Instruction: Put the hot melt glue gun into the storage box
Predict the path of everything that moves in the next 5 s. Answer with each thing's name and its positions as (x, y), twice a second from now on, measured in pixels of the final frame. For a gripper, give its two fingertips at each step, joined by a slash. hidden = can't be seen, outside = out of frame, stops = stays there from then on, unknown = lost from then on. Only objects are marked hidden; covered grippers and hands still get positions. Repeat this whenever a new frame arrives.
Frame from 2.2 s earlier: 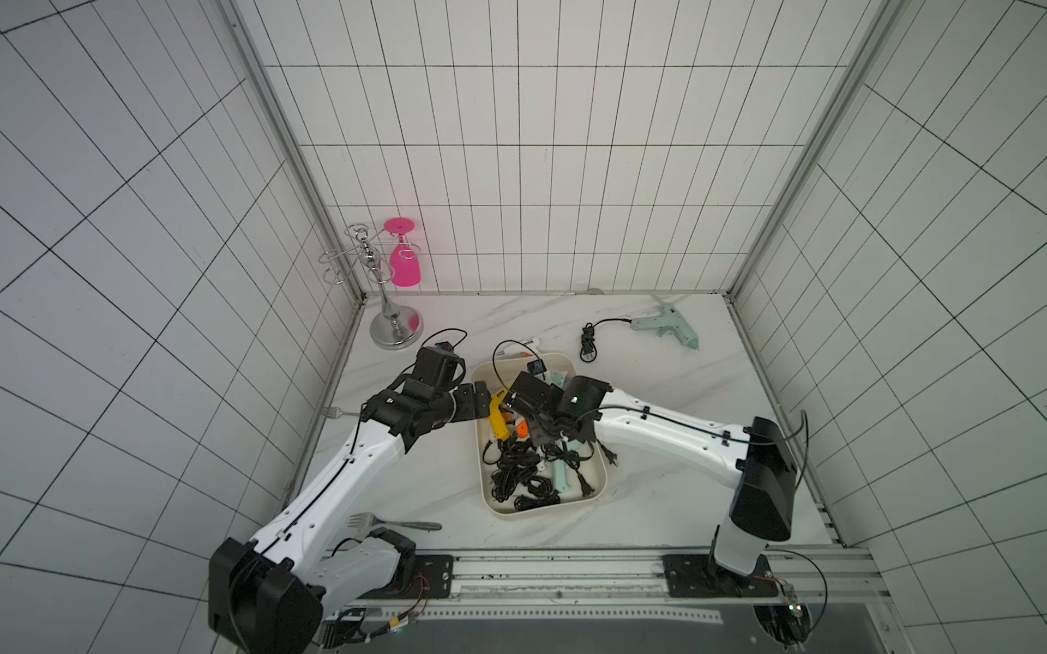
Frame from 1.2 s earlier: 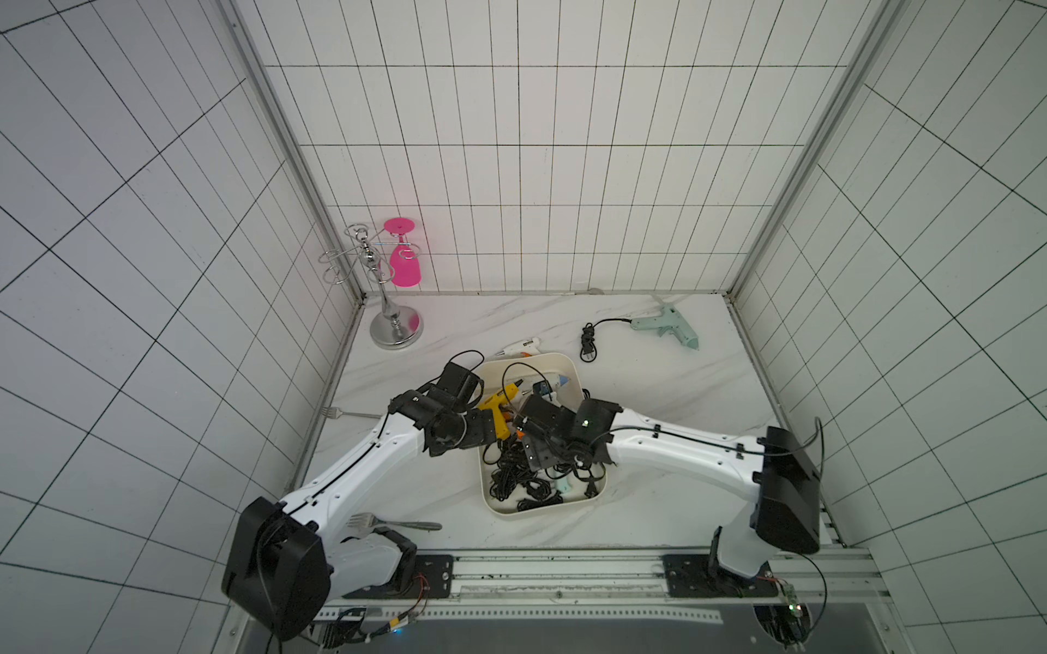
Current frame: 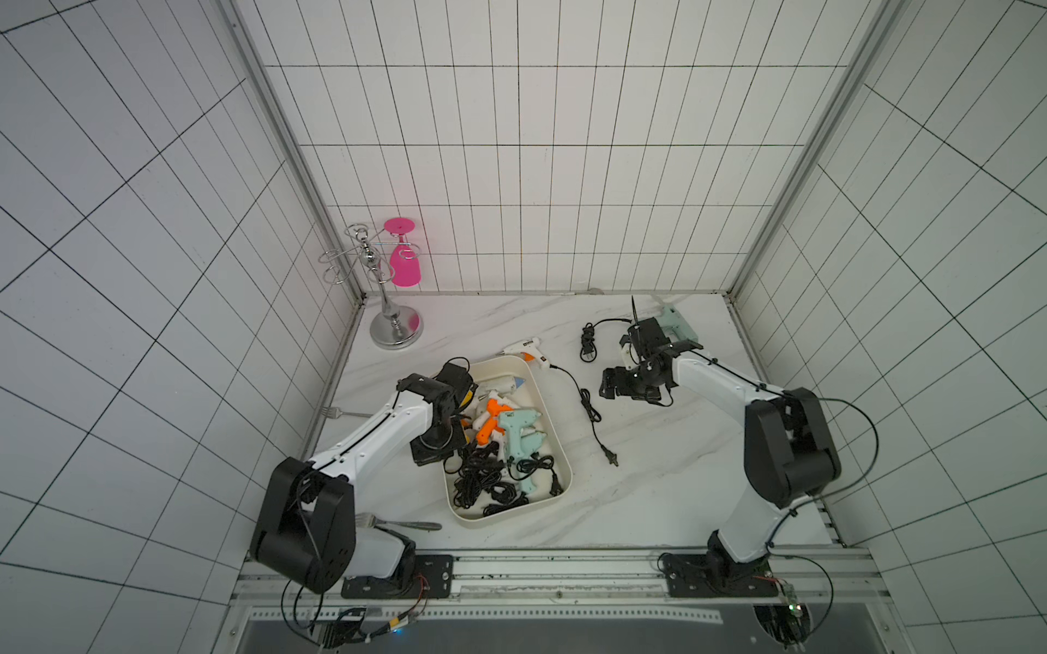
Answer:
cream storage box: (502, 438) (500, 431) (501, 424) (502, 417) stops
white glue gun with orange trigger: (523, 350) (532, 352) (548, 357) (564, 361) (572, 363) (578, 355) (582, 338) (567, 349) (553, 368) (544, 350) (498, 325)
robot's left gripper: (440, 458)/(441, 458) (437, 448)/(438, 448) (448, 430)/(449, 430) (446, 424)/(450, 424) (439, 402)/(461, 399) (433, 392)/(465, 387) (458, 355)/(491, 355) (531, 338)/(558, 351) (548, 336)/(557, 342) (545, 314)/(555, 321) (486, 278)/(499, 284)
robot's right gripper: (599, 393)/(631, 395) (568, 383)/(593, 377) (593, 386)/(600, 384) (604, 407)/(629, 398) (580, 383)/(603, 376) (585, 376)/(593, 373) (602, 344)/(610, 345) (567, 380)/(571, 382) (558, 389)/(561, 392) (587, 351)/(596, 359) (637, 336)/(655, 347)

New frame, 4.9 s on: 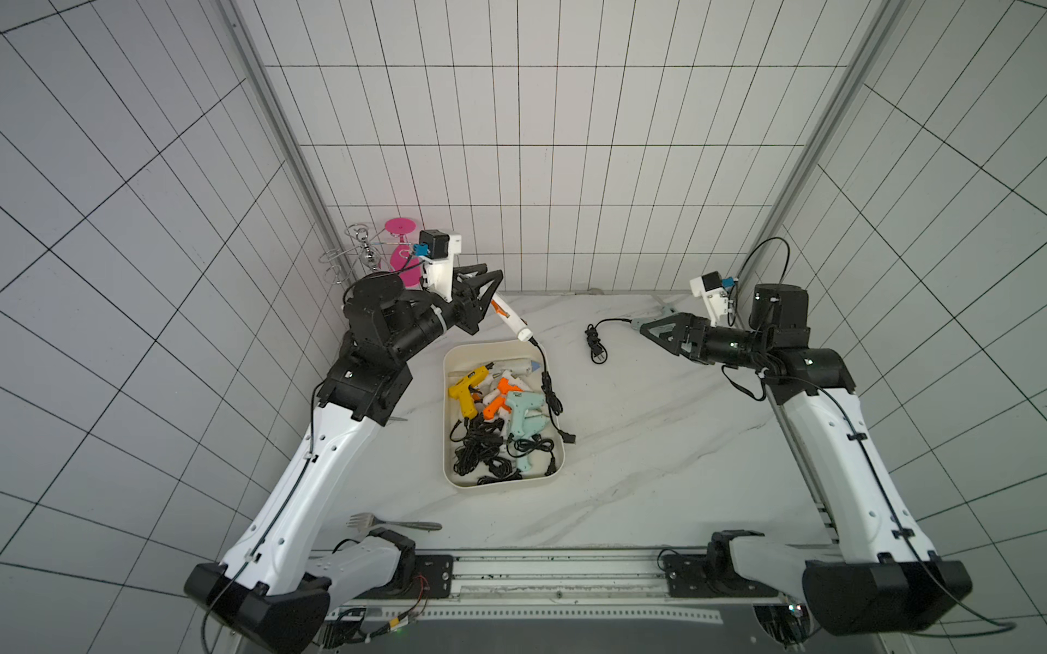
white glue gun with orange trigger: (502, 311) (486, 373) (487, 388) stops
large mint green glue gun: (667, 324) (667, 324) (667, 324) (667, 324) (667, 324) (667, 324) (669, 324) (671, 328) (656, 340) (651, 341) (647, 342)
robot's left gripper: (489, 268)/(501, 274) (466, 332)/(479, 337) (489, 353)/(498, 362) (493, 359)/(499, 369) (486, 345)/(503, 369) (453, 337)/(492, 353) (440, 348)/(484, 360) (448, 350)/(491, 361) stops
robot's right gripper: (641, 328)/(659, 337) (633, 343)/(652, 356) (624, 353)/(643, 367) (626, 357)/(648, 371) (629, 350)/(658, 366) (602, 335)/(634, 338) (586, 346)/(613, 343) (604, 388)/(614, 385) (616, 401)/(650, 398) (622, 369)/(653, 374) (627, 359)/(651, 363)

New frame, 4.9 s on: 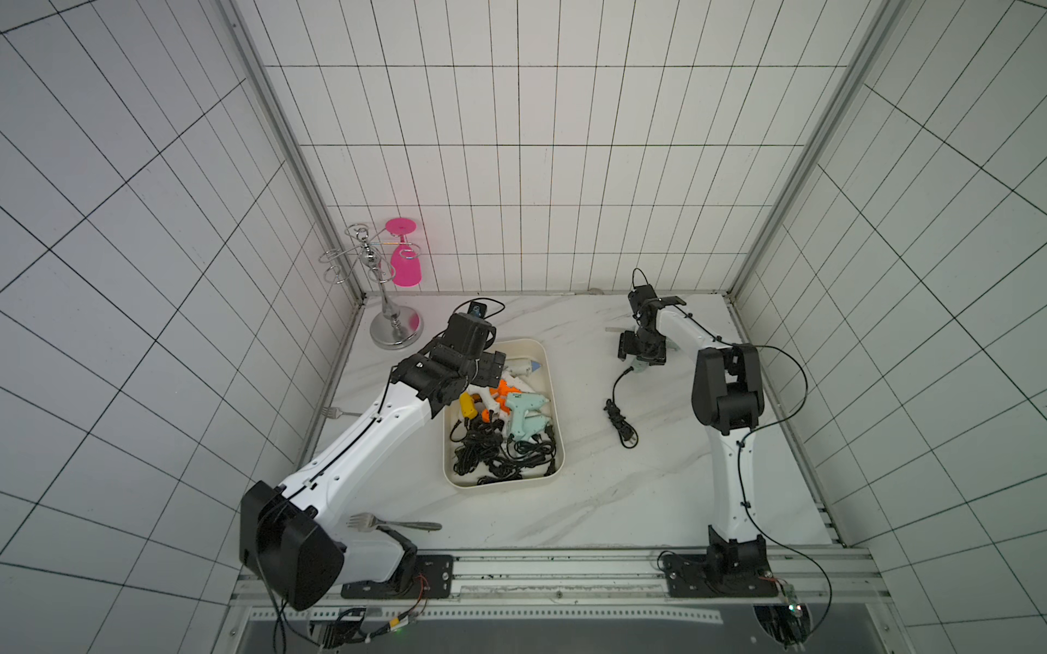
large mint green glue gun: (648, 342) (645, 342) (646, 335) (623, 317) (582, 307) (542, 323) (524, 329) (519, 340) (521, 383) (524, 376) (516, 370)
robot's left gripper: (451, 350)/(494, 361) (452, 351)/(494, 362) (476, 344)/(518, 351) (447, 360)/(491, 361) (418, 409)/(456, 398) (433, 422)/(455, 413) (446, 427)/(461, 419) (452, 434)/(457, 430) (470, 436)/(472, 435) stops
robot's right gripper: (624, 358)/(651, 363) (634, 360)/(648, 363) (643, 357)/(658, 357) (623, 372)/(639, 369) (587, 335)/(604, 332) (539, 380)/(554, 376) (524, 355)/(539, 351) (527, 372)/(542, 369) (530, 421)/(544, 415) (532, 387)/(547, 384) (521, 390)/(535, 388)

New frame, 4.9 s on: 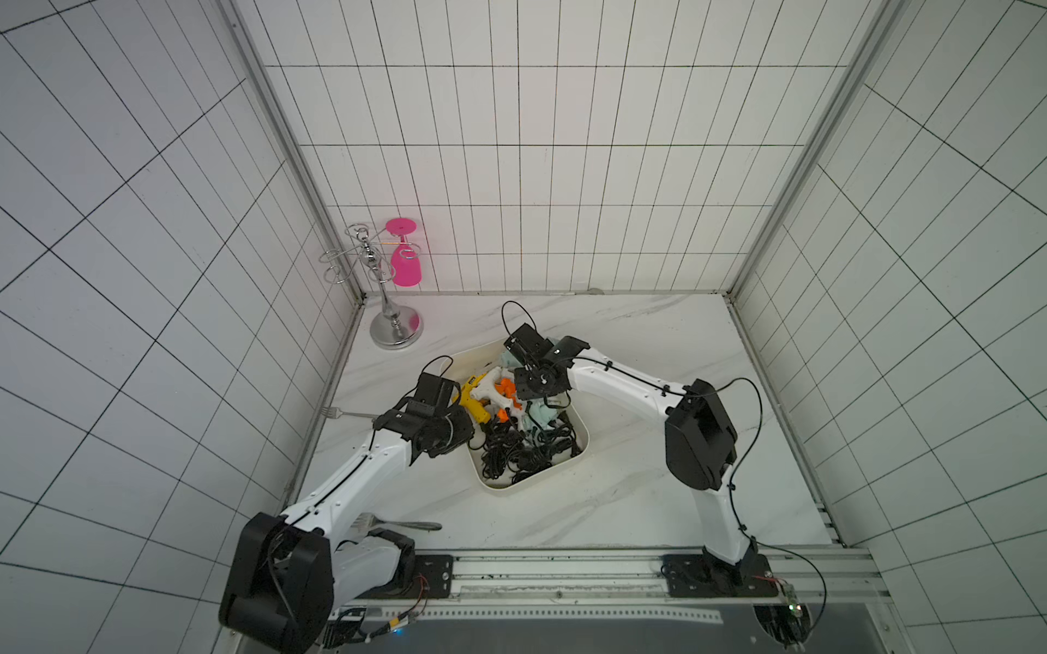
cream storage box: (517, 417) (517, 417) (517, 417) (517, 417) (517, 417) (517, 411) (514, 401) (514, 399) (515, 397) (520, 392) (524, 387)
large mint green glue gun: (517, 370) (514, 371) (511, 373) (508, 375) (507, 376) (505, 373) (509, 369) (509, 368) (514, 366) (524, 360) (535, 354)
robot's left gripper: (462, 436)/(473, 429) (457, 433)/(470, 427) (453, 434)/(467, 428) (444, 417)/(468, 408) (443, 405)/(467, 397) (437, 403)/(462, 395) (435, 404)/(462, 395) (425, 412)/(457, 399) (428, 415)/(459, 400) (454, 423)/(471, 413) (468, 390)/(484, 384)
robot's right gripper: (522, 389)/(537, 387) (510, 400)/(524, 398) (504, 413)/(518, 410) (511, 409)/(539, 400) (503, 381)/(525, 371) (499, 374)/(517, 365) (496, 369)/(516, 357) (512, 380)/(534, 363) (532, 389)/(556, 374) (574, 353)/(594, 360) (560, 376)/(570, 389)

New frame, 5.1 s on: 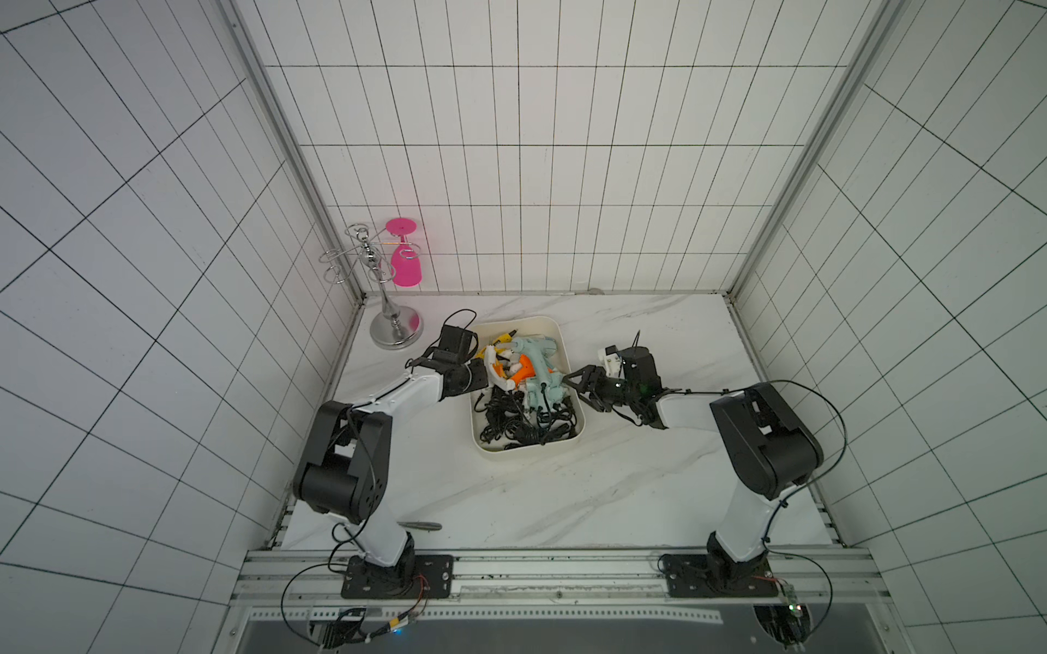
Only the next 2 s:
robot's left gripper: (471, 381)/(487, 377) (461, 375)/(492, 370) (409, 381)/(449, 370) (397, 381)/(437, 374) (390, 374)/(428, 365)
robot's right gripper: (561, 379)/(571, 392) (591, 364)/(607, 376) (684, 367)/(724, 382) (686, 382)/(725, 391) (682, 378)/(721, 384)

